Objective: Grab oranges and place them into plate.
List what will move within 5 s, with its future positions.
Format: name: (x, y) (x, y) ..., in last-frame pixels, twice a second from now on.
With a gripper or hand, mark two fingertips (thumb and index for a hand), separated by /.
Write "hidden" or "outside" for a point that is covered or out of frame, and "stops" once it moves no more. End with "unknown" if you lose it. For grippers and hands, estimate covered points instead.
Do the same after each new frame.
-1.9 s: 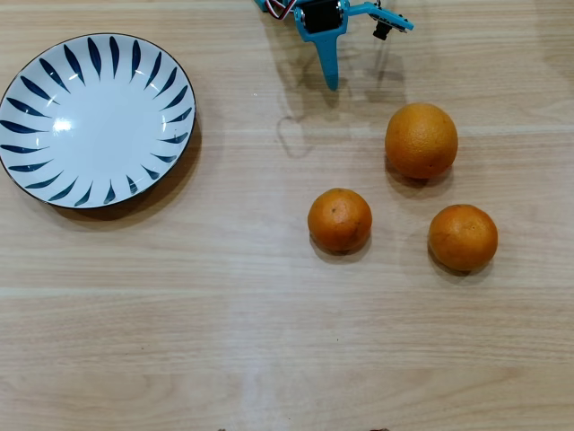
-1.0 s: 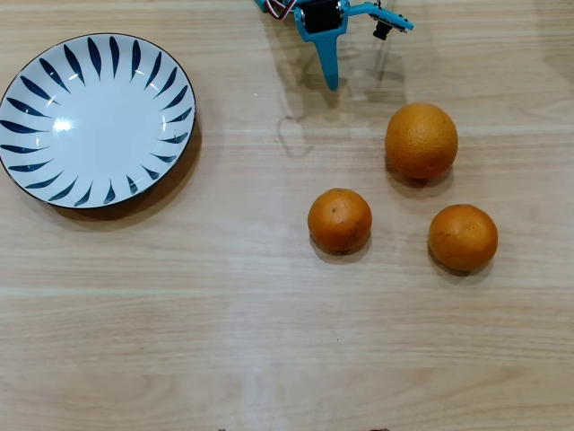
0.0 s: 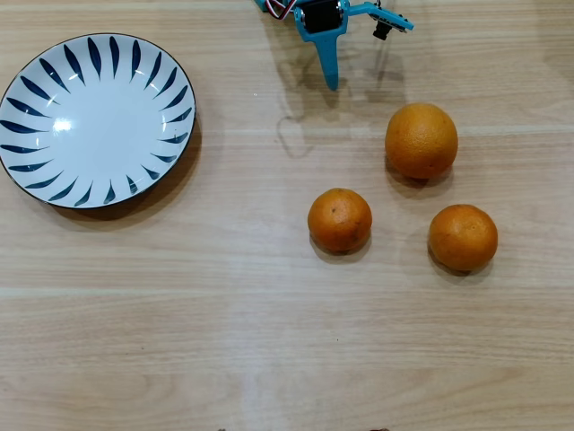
small orange: (340, 220) (340, 220) (340, 220) (340, 220) (340, 220) (340, 220) (340, 220) (340, 220) (340, 220) (341, 221) (335, 205)
gripper: (330, 92)/(330, 92) (338, 81)/(338, 81) (391, 35)/(391, 35) (399, 97)/(399, 97) (371, 150)/(371, 152) (386, 147)/(346, 178) (402, 202)/(344, 214) (370, 224)/(315, 229) (368, 222)/(315, 226) (366, 220)/(327, 222) (366, 217)/(335, 219)

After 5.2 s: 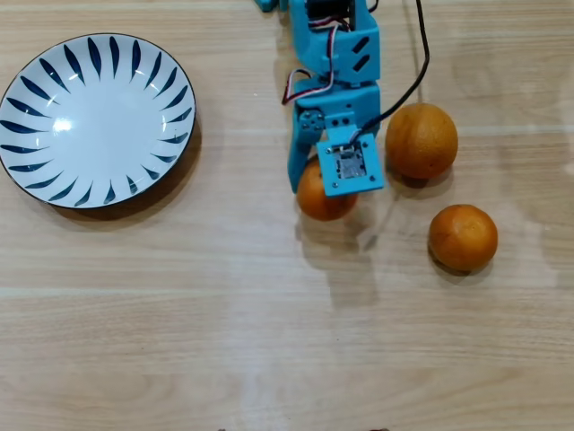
small orange: (327, 188) (183, 115) (80, 50) (88, 65) (95, 80) (101, 92) stops
gripper: (353, 193)/(321, 195) (217, 121)/(184, 116) (111, 63)/(82, 49) (124, 75)/(83, 57) (135, 81)/(93, 65) (254, 79)/(254, 79) (387, 41)/(387, 42) (456, 67)/(455, 68) (455, 65)/(426, 78) (465, 122)/(425, 135) (454, 125)/(408, 140)

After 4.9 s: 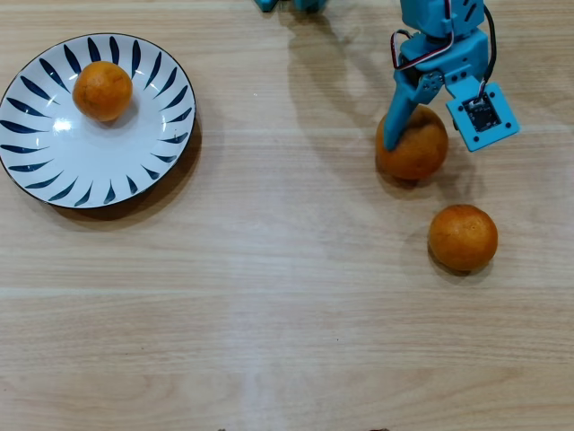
large orange: (412, 143) (414, 144) (414, 144) (414, 144) (414, 145) (417, 148) (383, 136) (341, 119) (281, 96) (152, 45) (137, 117)
gripper: (457, 129)/(410, 144) (455, 91)/(405, 107) (460, 81)/(382, 107) (468, 123)/(392, 150) (455, 143)/(383, 167) (454, 149)/(396, 168) (457, 150)/(408, 166) (409, 152)/(363, 175) (304, 113)/(256, 121) (182, 74)/(120, 63) (167, 140)/(110, 131)

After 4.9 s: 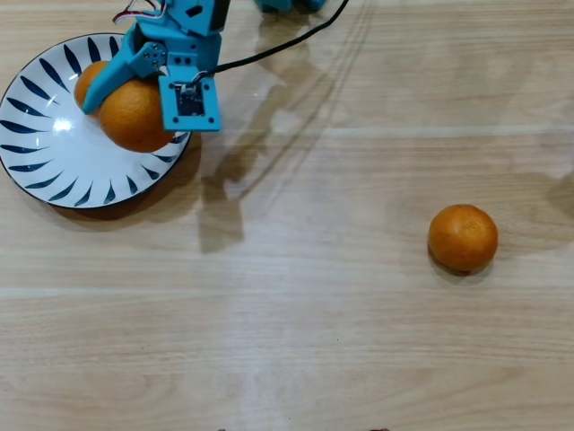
small orange: (104, 92) (104, 91) (107, 91) (112, 90) (123, 92) stops
large orange: (139, 113) (130, 133) (124, 151) (130, 145) stops
medium orange: (463, 238) (463, 238) (463, 238) (463, 238) (463, 238) (463, 238) (463, 238) (463, 238) (463, 239) (465, 240) (439, 221)
gripper: (169, 131)/(112, 124) (163, 144)/(97, 130) (180, 152)/(116, 141) (384, 123)/(370, 130) (506, 159)/(493, 169) (491, 198)/(470, 208) (499, 193)/(444, 214) (500, 222)/(447, 241) (479, 228)/(429, 243) (490, 239)/(439, 256) (489, 241)/(454, 252)

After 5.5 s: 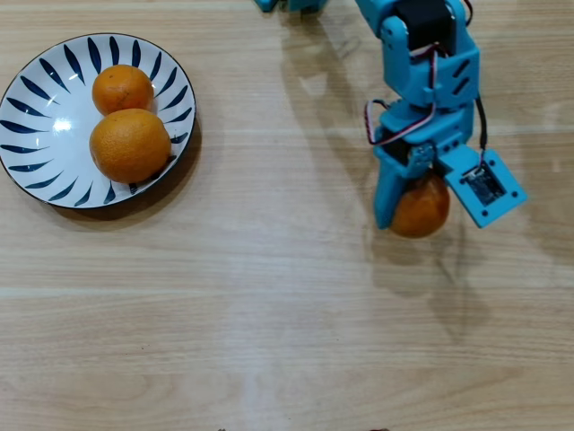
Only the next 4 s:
medium orange: (414, 203) (233, 118) (52, 32) (68, 53) (65, 101) (42, 114) (65, 113) stops
human hand: outside outside outside outside (561, 2)/(510, 43) (567, 5)/(528, 70) outside outside outside
gripper: (436, 202)/(401, 218) (234, 127)/(190, 130) (83, 57)/(42, 36) (97, 73)/(59, 55) (86, 119)/(51, 102) (89, 127)/(35, 100) (195, 147)/(194, 147) (302, 105)/(302, 105) (308, 99)/(308, 99)

